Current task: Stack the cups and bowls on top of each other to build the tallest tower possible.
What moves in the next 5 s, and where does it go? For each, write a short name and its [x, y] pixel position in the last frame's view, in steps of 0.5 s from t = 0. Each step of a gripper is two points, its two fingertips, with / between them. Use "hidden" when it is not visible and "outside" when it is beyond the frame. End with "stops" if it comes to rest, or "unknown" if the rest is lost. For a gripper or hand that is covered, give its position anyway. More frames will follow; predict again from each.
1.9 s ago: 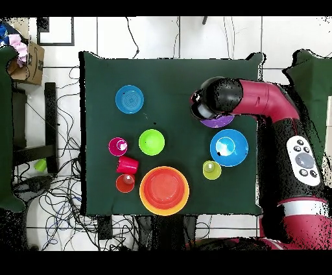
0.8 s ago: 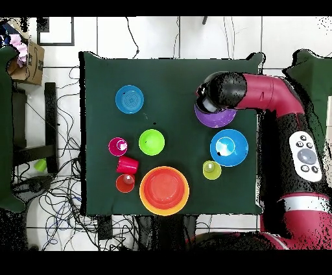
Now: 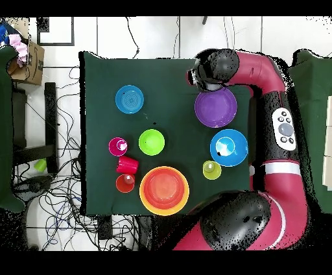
gripper: [193, 78]/[203, 76] [196, 81]/[206, 79] [205, 92]/[215, 91] [206, 102]/[217, 102] [203, 99]/[214, 98] [199, 97]/[210, 96] [194, 97]/[204, 96] [191, 99]/[201, 99] [191, 101]/[201, 101] [195, 102]/[205, 102] [196, 102]/[206, 101]

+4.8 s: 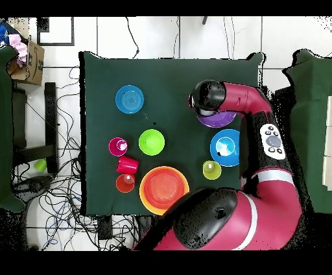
purple bowl: [216, 107] [216, 108] [216, 108] [217, 108] [217, 108] [217, 108] [219, 108] [222, 107] [223, 107] [222, 109] [217, 118]
gripper: [196, 102]/[206, 102] [196, 101]/[206, 101] [196, 102]/[206, 101] [194, 102]/[204, 101] [195, 102]/[204, 101] [194, 104]/[204, 103] [197, 107]/[203, 106] [202, 104]/[203, 104] [204, 104]/[204, 104] [204, 109]/[204, 109] [204, 114]/[204, 114]

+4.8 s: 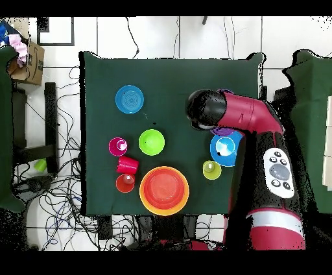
purple bowl: [222, 112] [213, 123] [199, 139] [188, 154] [186, 167] [174, 176] [171, 174] [180, 174] [189, 175] [184, 178] [180, 179]
gripper: [205, 110]/[205, 110] [198, 118]/[198, 118] [180, 134]/[180, 134] [171, 147]/[171, 147] [172, 159]/[172, 159] [162, 166]/[162, 166] [154, 161]/[154, 161] [173, 161]/[173, 161] [176, 162]/[176, 162] [170, 166]/[170, 166] [164, 168]/[164, 168]

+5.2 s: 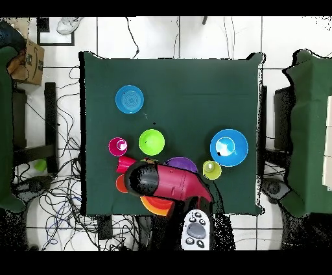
purple bowl: [178, 179] [174, 183] [172, 188] [172, 191] [168, 191] [164, 190] stops
gripper: [162, 168]/[162, 168] [159, 170]/[159, 170] [156, 180]/[156, 180] [156, 182]/[156, 182] [151, 179]/[160, 184] [153, 179]/[162, 184] [157, 178]/[166, 184] [182, 153]/[190, 160] [203, 129]/[211, 137] [205, 122]/[213, 129] [203, 117]/[211, 123]

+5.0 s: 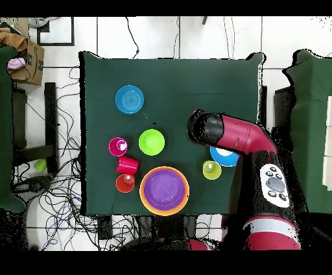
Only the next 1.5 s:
gripper: [203, 117]/[211, 123] [207, 113]/[216, 117] [207, 116]/[218, 117] [199, 115]/[210, 117]

